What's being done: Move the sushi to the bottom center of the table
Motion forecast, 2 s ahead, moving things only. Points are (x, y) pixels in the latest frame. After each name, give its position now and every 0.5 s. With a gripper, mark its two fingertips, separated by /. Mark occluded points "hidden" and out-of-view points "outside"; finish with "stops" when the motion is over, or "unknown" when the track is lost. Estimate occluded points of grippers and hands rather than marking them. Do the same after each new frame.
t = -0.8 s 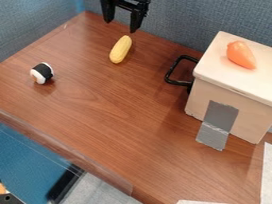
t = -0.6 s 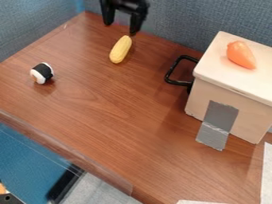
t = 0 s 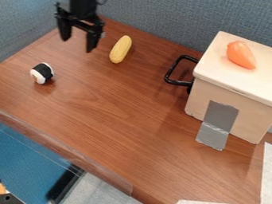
black and white sushi roll: (42, 73) (40, 73) (34, 73) (51, 77) (68, 81)
black robot gripper: (65, 40)/(89, 52) (36, 54)/(59, 66) (20, 67)/(41, 80) (38, 74)/(58, 85) (57, 80)/(75, 90)

